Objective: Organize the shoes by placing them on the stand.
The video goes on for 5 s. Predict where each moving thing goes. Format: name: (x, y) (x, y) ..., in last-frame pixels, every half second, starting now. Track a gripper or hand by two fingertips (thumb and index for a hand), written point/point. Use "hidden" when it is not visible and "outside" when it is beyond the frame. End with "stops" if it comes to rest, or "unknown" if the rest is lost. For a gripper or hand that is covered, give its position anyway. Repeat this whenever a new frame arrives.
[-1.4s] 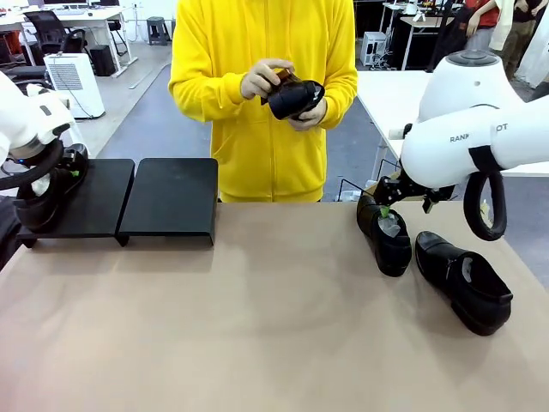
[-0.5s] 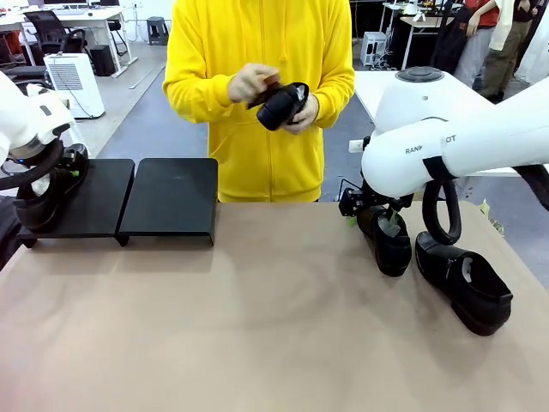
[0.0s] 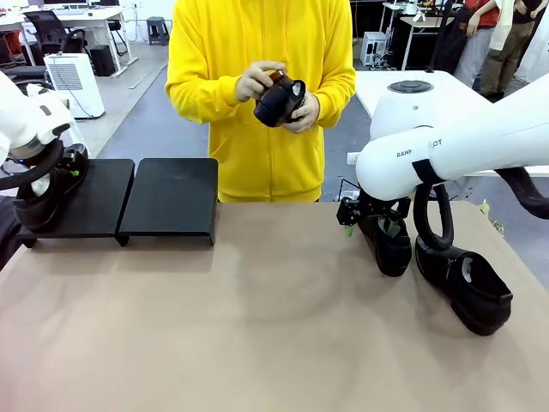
black leather shoe: (384, 232) (384, 232) (384, 232) (385, 232) (379, 238) (375, 248) (340, 277) (306, 296) (288, 295) (277, 297) (274, 303)
black leather shoe: (280, 102) (281, 114) (281, 126) (280, 135) (276, 139) (274, 141) (278, 142) (287, 128) (303, 101) (319, 109) (324, 109)
brown wooden shoe brush: (270, 84) (270, 97) (270, 111) (271, 116) (268, 119) (267, 128) (260, 133) (259, 123) (276, 97) (301, 91) (306, 89)
hand on the left: (270, 73)/(286, 68) (273, 86)/(288, 88) (275, 99)/(291, 109) (276, 105)/(292, 116) (269, 106)/(283, 118) (268, 116)/(281, 130) (262, 121)/(273, 136) (261, 113)/(268, 130) (276, 89)/(281, 104) (299, 78)/(315, 71) (308, 74)/(325, 68)
hand on the right: (293, 115)/(283, 125) (293, 111)/(288, 126) (294, 106)/(292, 127) (295, 106)/(295, 129) (293, 109)/(300, 132) (293, 111)/(297, 134) (296, 113)/(299, 135) (304, 116)/(303, 133) (319, 121)/(307, 129) (333, 125)/(315, 136) (333, 126)/(313, 132)
robot's right gripper: (385, 231)/(349, 233) (383, 238)/(352, 240) (376, 242)/(362, 242) (374, 242)/(372, 242) (370, 237)/(368, 237) (352, 262)/(350, 262) (341, 271)/(339, 270) (286, 308)/(284, 308) (269, 307)/(267, 307) (262, 306)/(258, 307) (267, 306)/(238, 307)

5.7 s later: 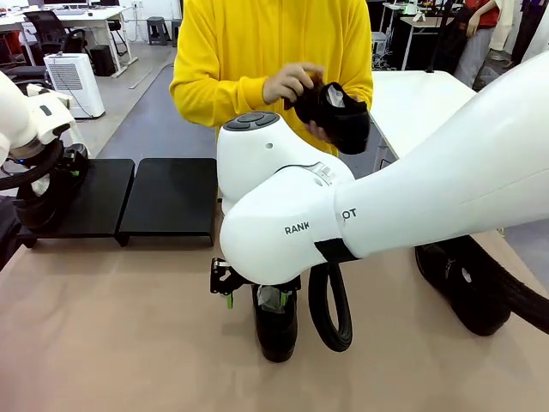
black leather shoe: (335, 116) (340, 115) (346, 112) (361, 114) (356, 114) (357, 103) (360, 89) (357, 93) (347, 100) (353, 114) (333, 119)
brown wooden shoe brush: (303, 91) (319, 93) hidden (305, 118) (312, 104) (316, 93) (319, 83) (330, 80) (323, 85) (308, 110) (340, 89)
hand on the left: (306, 76)/(323, 70) (324, 79)/(342, 73) (307, 95)/(326, 93) (307, 102)/(325, 101) (312, 90)/(329, 85) (313, 82)/(330, 79) (314, 77)/(329, 76) (323, 71)/(339, 70) (319, 71)/(336, 66) (311, 96)/(329, 94) (342, 74)/(361, 66)
hand on the right: (335, 123)/(309, 126) (356, 107)/(330, 144) (360, 103)/(341, 141) (368, 93)/(352, 142) (364, 99)/(342, 132) (355, 98)/(337, 124) (347, 94)/(334, 116) (337, 100)/(326, 113) (340, 106)/(319, 111) (359, 93)/(348, 138) (353, 112)/(336, 139)
robot's left gripper: (74, 168)/(31, 160) (74, 168)/(31, 160) (85, 174)/(42, 167) (169, 242)/(129, 242) (170, 242)/(129, 242) (221, 262)/(174, 267) (249, 291)/(200, 296) (266, 300)/(219, 306) (266, 305)/(225, 309) (259, 307)/(240, 309) (256, 308)/(254, 308)
robot's right gripper: (279, 303)/(231, 303) (277, 301)/(229, 300) (308, 276)/(256, 273) (413, 273)/(361, 252) (416, 281)/(365, 256) stops

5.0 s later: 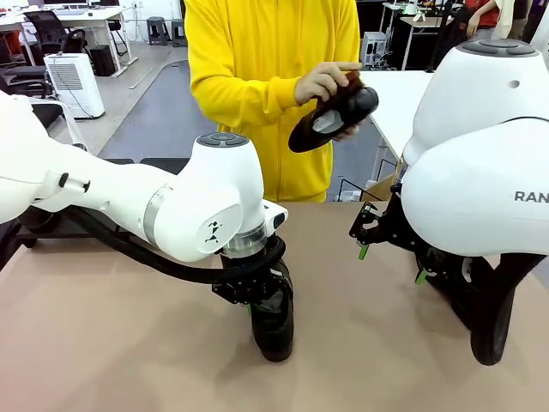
black leather shoe: (271, 303) (212, 244) (161, 195) (139, 182) (120, 176) (100, 169) (95, 169) (95, 173) (95, 178) (95, 183) (95, 188)
black leather shoe: (333, 119) (343, 122) (350, 125) (347, 127) (351, 119) (355, 111) (348, 116) (332, 123) (368, 159) (439, 215) (510, 270)
brown wooden shoe brush: (340, 89) (338, 98) (336, 105) (332, 101) (324, 103) (316, 105) (285, 107) (264, 116) (263, 124) (274, 129) (286, 135)
hand on the left: (342, 74)/(361, 66) (340, 84)/(359, 78) (338, 91)/(356, 87) (334, 88)/(351, 82) (327, 90)/(340, 93) (319, 93)/(329, 104) (287, 94)/(296, 110) (266, 103)/(273, 121) (266, 111)/(269, 129) (278, 117)/(279, 136) (290, 123)/(289, 142)
hand on the right: (353, 112)/(336, 139) (357, 109)/(344, 141) (360, 107)/(348, 144) (356, 108)/(338, 148) (356, 108)/(340, 140) (357, 107)/(342, 132) (344, 112)/(329, 132) (338, 105)/(316, 133) (377, 135)/(356, 163) (446, 190)/(431, 213) (515, 245)/(505, 262)
robot's left gripper: (256, 308)/(254, 308) (223, 271)/(221, 271) (131, 195)/(129, 195) (119, 190)/(116, 190) (73, 172)/(71, 172) (58, 163)/(56, 162) (75, 173)/(73, 172) (78, 180)/(76, 180) (80, 179)/(67, 179) (90, 166)/(56, 163) (93, 171)/(53, 168)

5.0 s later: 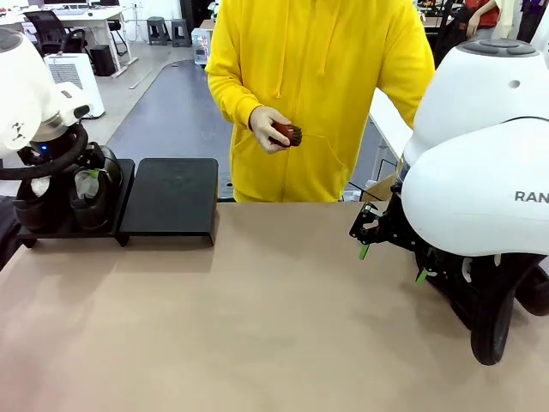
brown wooden shoe brush: (286, 135) (288, 140) (285, 141) (273, 137) (262, 132) (255, 135) (254, 138) (261, 139) (264, 140) stops
hand on the left: (290, 123)/(289, 142) (292, 129)/(291, 149) (289, 130)/(289, 151) (276, 125)/(280, 145) (264, 120)/(270, 139) (256, 126)/(259, 146) (254, 129)/(255, 151) (262, 131)/(261, 152) (265, 132)/(264, 154) stops
hand on the right: (515, 245)/(505, 262) (513, 243)/(504, 259) (481, 235)/(474, 248) (403, 217)/(404, 226) (325, 198)/(333, 203) (324, 197)/(331, 203) (325, 197)/(331, 203) (329, 199)/(335, 204) stops
robot's left gripper: (93, 171)/(53, 168) (94, 167)/(53, 164) (128, 139)/(86, 135) (148, 178)/(109, 179) (144, 183)/(105, 183) stops
robot's right gripper: (416, 279)/(365, 255) (416, 279)/(365, 255) (431, 279)/(373, 255) (491, 332)/(416, 308) (503, 329)/(427, 309) (533, 253)/(473, 259) (537, 253)/(477, 260) (538, 256)/(487, 264) (514, 263)/(482, 269) (506, 275)/(478, 278) (499, 279)/(471, 282)

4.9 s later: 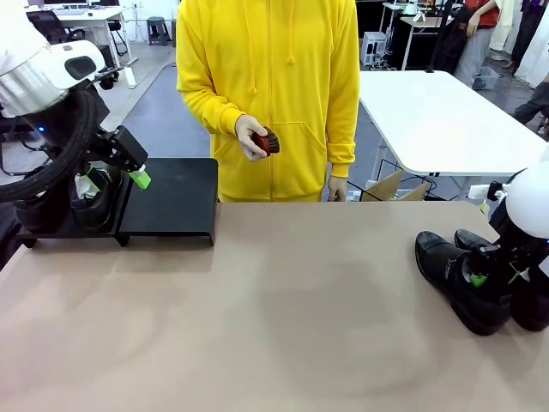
black leather shoe: (464, 282) (464, 282) (463, 283) (450, 283) (387, 283) (323, 283) (308, 308) (303, 319) stops
hand on the left: (267, 133)/(266, 155) (267, 133)/(266, 156) (267, 135)/(266, 157) (267, 136)/(266, 158) (267, 137)/(266, 159) (268, 137)/(267, 160) (267, 139)/(266, 160) (266, 140)/(265, 162) (264, 142)/(264, 164) (261, 143)/(261, 166) (255, 145)/(257, 167)
robot's right gripper: (501, 278)/(473, 281) (493, 281)/(468, 283) (483, 285)/(479, 285) (482, 284)/(480, 284) (432, 237)/(430, 237) (349, 289)/(347, 289) (322, 314)/(320, 313) (327, 318)/(307, 317) (340, 312)/(298, 308) (346, 311)/(299, 308) (346, 311)/(299, 308)

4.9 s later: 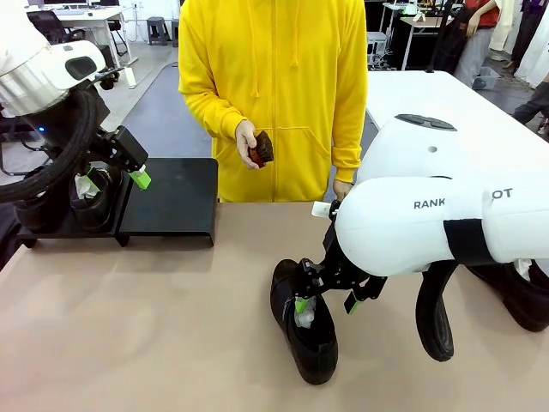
black leather shoe: (305, 321) (305, 321) (305, 321) (305, 321) (305, 321) (305, 321) (305, 321) (305, 321) (305, 321) (311, 319) (321, 315)
robot's left gripper: (144, 183)/(105, 183) (144, 183)/(104, 183) (170, 194)/(129, 193) (265, 241)/(215, 246) (271, 242)/(221, 246) (365, 294)/(313, 304) (357, 297)/(311, 307) (363, 301)/(318, 310) (354, 319)/(313, 325) (335, 324)/(317, 327) (330, 326)/(328, 326)
robot's right gripper: (346, 311)/(299, 308) (361, 292)/(313, 292) (479, 263)/(427, 247) (496, 267)/(446, 242) stops

